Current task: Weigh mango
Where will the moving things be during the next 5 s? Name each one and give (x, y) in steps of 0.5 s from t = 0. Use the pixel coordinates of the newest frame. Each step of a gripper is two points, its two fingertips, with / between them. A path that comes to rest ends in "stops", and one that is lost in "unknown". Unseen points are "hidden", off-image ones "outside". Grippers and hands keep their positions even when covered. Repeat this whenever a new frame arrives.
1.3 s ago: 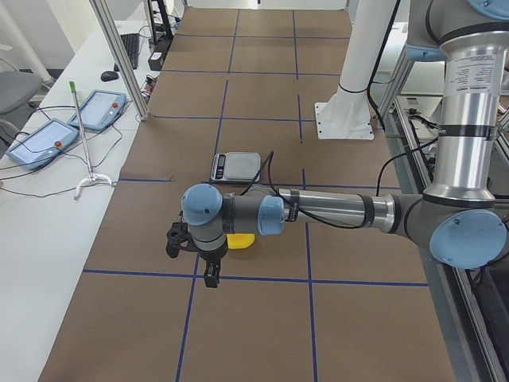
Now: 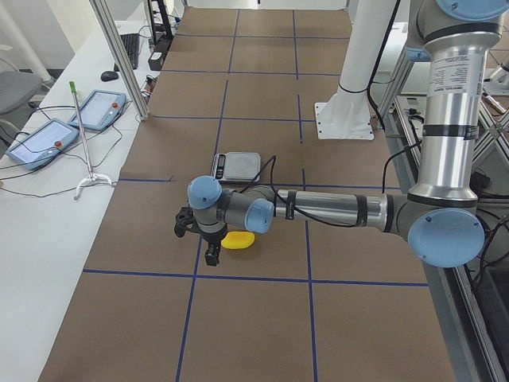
yellow mango: (238, 240) (238, 240) (237, 233) (235, 225) (234, 217) (238, 193) (245, 172) (249, 158) (245, 159) (241, 159) (239, 159)
black robot gripper: (212, 265)/(213, 257) (218, 261)/(220, 252) (223, 250)/(225, 240) (227, 239)/(229, 228) (232, 227)/(233, 215) (237, 202)/(238, 191) (244, 180)/(245, 170) (248, 166)/(249, 156) (245, 166)/(245, 156) (241, 166)/(242, 157) (236, 167)/(237, 158)

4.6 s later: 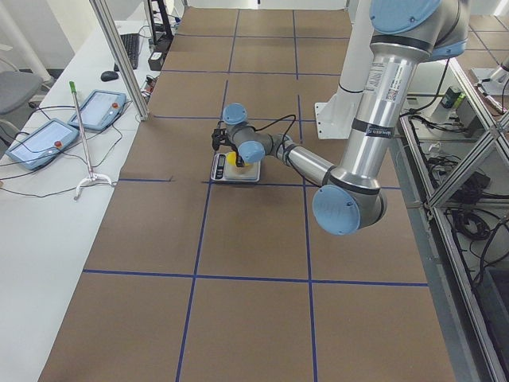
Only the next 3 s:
black robot gripper: (240, 166)/(241, 157) (235, 167)/(236, 159) (226, 183)/(228, 175) (213, 232)/(215, 224) (208, 263)/(210, 255) (208, 285)/(211, 277) (209, 285)/(211, 277)

